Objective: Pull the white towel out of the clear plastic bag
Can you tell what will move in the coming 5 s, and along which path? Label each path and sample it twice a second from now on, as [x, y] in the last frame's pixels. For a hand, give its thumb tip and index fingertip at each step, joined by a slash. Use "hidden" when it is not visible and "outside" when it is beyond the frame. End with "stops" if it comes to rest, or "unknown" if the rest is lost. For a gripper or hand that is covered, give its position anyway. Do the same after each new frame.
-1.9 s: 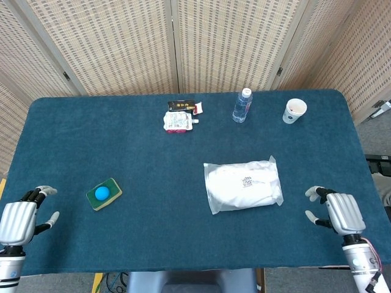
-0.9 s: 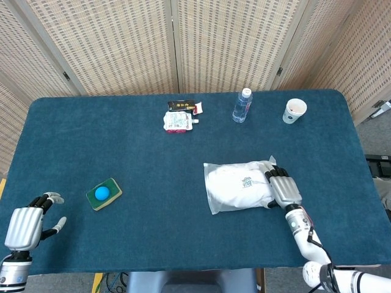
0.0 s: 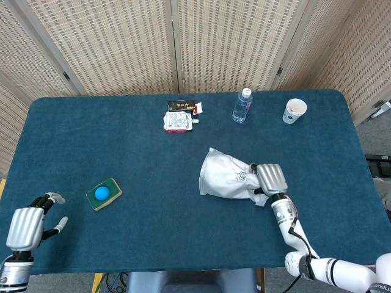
clear plastic bag: [231, 177] [222, 166] [204, 168] [192, 174] [191, 175] [191, 174] [188, 175] [188, 176] [191, 175] [202, 172] [212, 175]
white towel: [229, 177] [219, 165] [202, 167] [190, 174] stops
left robot hand: [66, 218]/[64, 201] [88, 202]/[85, 179] [121, 186]/[118, 165] [147, 190]/[148, 167] [158, 195]/[161, 168] [155, 194]/[157, 163] [152, 197]/[153, 161] [154, 196]/[156, 162] [155, 192]/[158, 162] [142, 182]/[143, 163] [140, 183]/[140, 163]
right robot hand: [250, 192]/[248, 169] [248, 185]/[247, 160] [234, 188]/[233, 162] [222, 192]/[219, 166] [220, 192]/[217, 165] [222, 191]/[219, 164] [219, 193]/[217, 165] [218, 194]/[216, 167] [220, 193]/[217, 167] [231, 190]/[228, 165] [240, 189]/[234, 158]

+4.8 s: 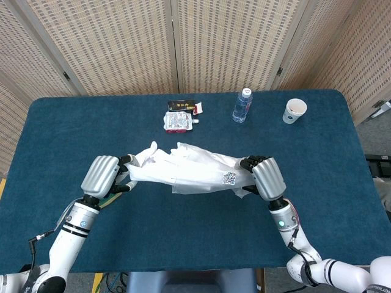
clear plastic bag: [210, 171] [215, 181] [186, 191] [186, 192] [186, 193] [186, 193] [198, 189] [233, 178] [252, 170] [249, 173] [251, 175]
white towel: [187, 170] [189, 180] [175, 189] [175, 191] [174, 192] [173, 192] [173, 187] [168, 185] [162, 187] [159, 189] [159, 189]
left robot hand: [136, 181]/[136, 162] [145, 184]/[146, 165] [144, 191]/[148, 170] [143, 194]/[146, 176] [141, 195]/[145, 177] [138, 196]/[142, 179] [130, 194]/[132, 177] [122, 191]/[122, 174] [121, 193]/[121, 164] [113, 195]/[111, 151] [94, 194]/[91, 152]
right robot hand: [239, 188]/[236, 164] [241, 190]/[232, 149] [239, 187]/[237, 149] [237, 195]/[230, 171] [225, 197]/[218, 174] [221, 197]/[214, 177] [232, 193]/[228, 174] [268, 185]/[266, 164] [288, 180]/[288, 151] [289, 180]/[290, 138] [301, 178]/[305, 134]

